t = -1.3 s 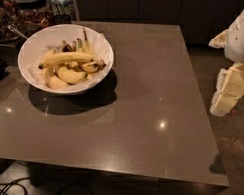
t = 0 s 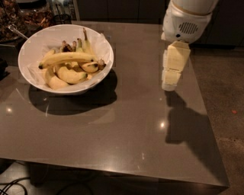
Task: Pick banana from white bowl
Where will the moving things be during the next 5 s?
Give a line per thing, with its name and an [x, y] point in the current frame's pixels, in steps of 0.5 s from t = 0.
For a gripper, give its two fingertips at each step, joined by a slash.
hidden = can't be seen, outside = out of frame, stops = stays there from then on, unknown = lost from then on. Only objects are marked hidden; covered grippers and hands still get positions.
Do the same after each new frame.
robot gripper: [169, 89]/[166, 86] [158, 84]/[156, 80] [137, 74]/[135, 70] [117, 64]/[116, 61] [110, 62]/[109, 58] [100, 61]/[99, 57] [91, 60]/[91, 55] [83, 59]/[83, 54] [80, 59]/[80, 53] [79, 61]/[79, 54] [79, 66]/[79, 56]

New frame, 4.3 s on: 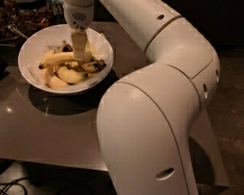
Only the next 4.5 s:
yellow banana: [69, 58] [69, 58] [69, 57] [70, 56] [71, 59] [73, 62] [73, 63] [76, 68] [78, 80] [78, 89]
robot gripper: [79, 60]/[79, 53] [79, 64]/[79, 56] [78, 64]/[79, 56] [78, 62]/[78, 55] [80, 63]/[80, 56] [83, 66]/[83, 59] [83, 67]/[83, 59] [89, 75]/[89, 67] [91, 88]/[92, 79] [91, 98]/[93, 88]

